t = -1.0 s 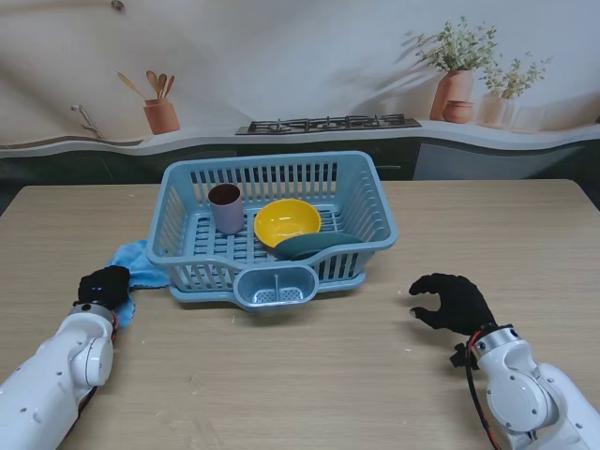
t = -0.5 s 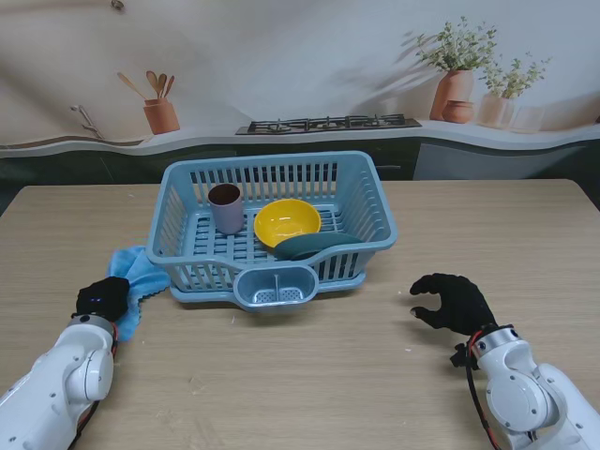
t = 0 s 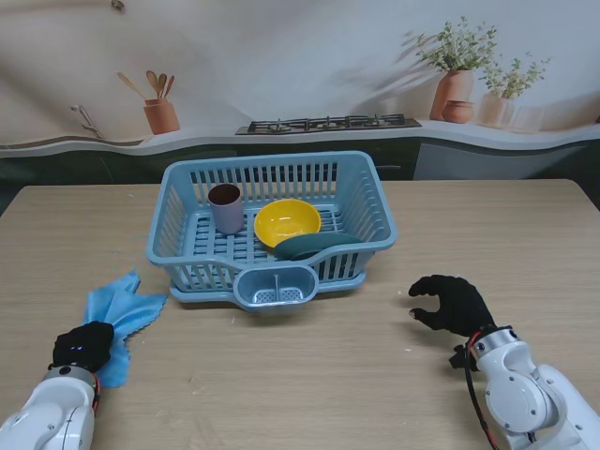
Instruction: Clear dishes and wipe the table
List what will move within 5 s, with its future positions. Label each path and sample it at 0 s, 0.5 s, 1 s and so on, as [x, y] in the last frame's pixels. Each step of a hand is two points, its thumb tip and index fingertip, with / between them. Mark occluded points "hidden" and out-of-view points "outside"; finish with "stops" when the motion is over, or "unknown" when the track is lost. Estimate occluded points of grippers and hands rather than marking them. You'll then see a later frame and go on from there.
blue cloth: [117, 323] [115, 321] [125, 292] [132, 277] [133, 277] [131, 281] stops
left robot hand: [110, 341]/[108, 330] [109, 337]/[106, 326] [117, 296]/[114, 285] [125, 279]/[122, 267] [126, 275]/[126, 259] [122, 276]/[122, 254] [122, 289]/[120, 267] [139, 309]/[134, 291] [158, 322]/[153, 311] [168, 329]/[167, 317] [170, 335]/[178, 315]
right robot hand: [411, 312]/[410, 293] [411, 313]/[410, 294] [412, 313]/[411, 294] [412, 312]/[411, 293] [412, 311]/[411, 292] [412, 310]/[411, 292] [412, 311]/[411, 292] [411, 313]/[410, 294] [409, 320]/[408, 296] [406, 327]/[404, 299] [406, 334]/[403, 299]

